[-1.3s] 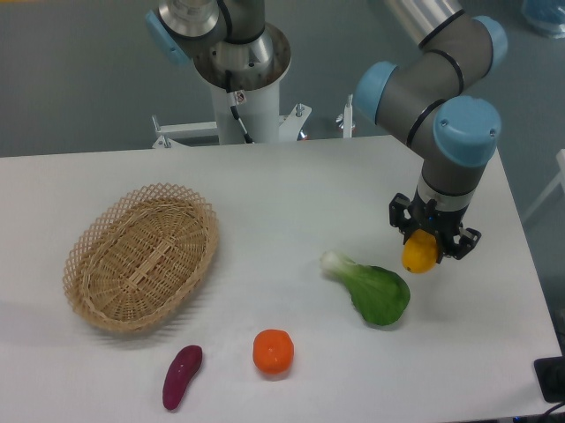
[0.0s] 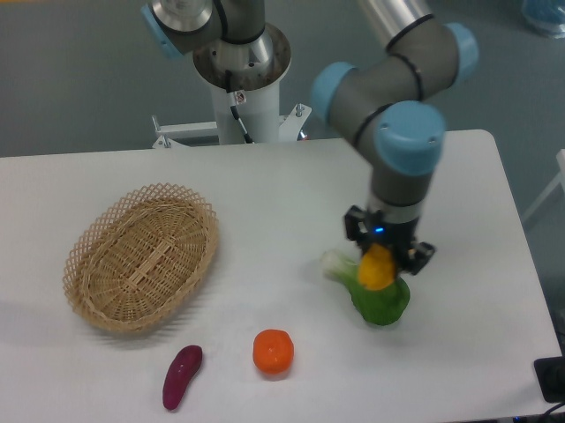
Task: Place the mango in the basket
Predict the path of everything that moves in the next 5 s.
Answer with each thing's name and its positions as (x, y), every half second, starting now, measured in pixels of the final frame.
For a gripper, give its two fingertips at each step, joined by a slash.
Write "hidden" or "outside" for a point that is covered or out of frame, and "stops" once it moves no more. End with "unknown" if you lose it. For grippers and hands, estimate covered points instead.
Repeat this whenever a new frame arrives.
yellow mango: (381, 259) (309, 263) (271, 254) (247, 252) (189, 249) (168, 249) (162, 251) (162, 265) stops
gripper: (395, 268)/(382, 260) (310, 278)/(298, 270) (272, 265)/(260, 256) (254, 265)/(242, 256) (191, 262)/(180, 253) (157, 258)/(147, 250) (164, 260)/(150, 248) (171, 267)/(138, 240) (191, 273)/(155, 247) (282, 287)/(238, 264) (352, 279)/(308, 255)

